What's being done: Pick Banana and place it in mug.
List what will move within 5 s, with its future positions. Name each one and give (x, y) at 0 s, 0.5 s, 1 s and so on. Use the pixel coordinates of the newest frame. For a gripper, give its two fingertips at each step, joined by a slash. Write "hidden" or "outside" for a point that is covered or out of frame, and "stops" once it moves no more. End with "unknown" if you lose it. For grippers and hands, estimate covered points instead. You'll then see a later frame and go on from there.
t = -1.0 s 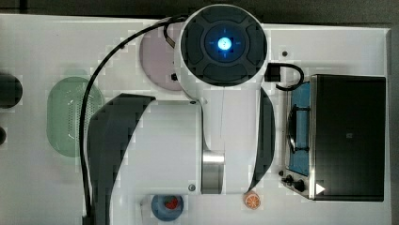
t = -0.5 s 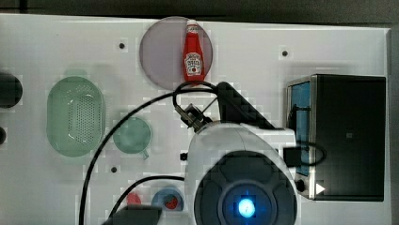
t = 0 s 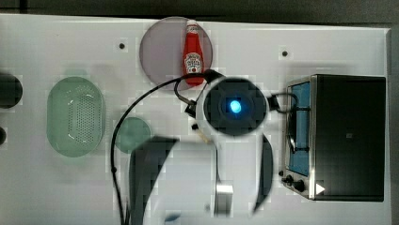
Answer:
peeled yellow banana: (210, 133) hidden hidden hidden hidden hidden (231, 104) hidden (110, 139) hidden hidden
gripper: (233, 133)/(201, 116) (228, 122)/(198, 122) (220, 120)/(195, 128) (219, 131)/(199, 138) (210, 130)/(201, 133) (227, 128)/(217, 131) (240, 118)/(224, 121) (165, 138)/(150, 139) (109, 149)/(96, 148) (117, 152)/(105, 149) (141, 147)/(116, 137)

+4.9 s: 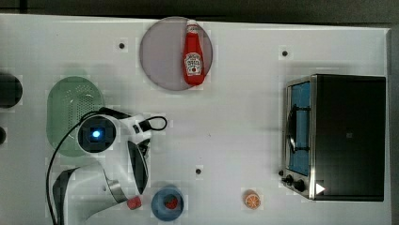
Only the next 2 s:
gripper: (138, 149)/(114, 140) (141, 138)/(113, 128) (166, 140)/(135, 122) (263, 141)/(233, 104) (260, 154)/(231, 119)

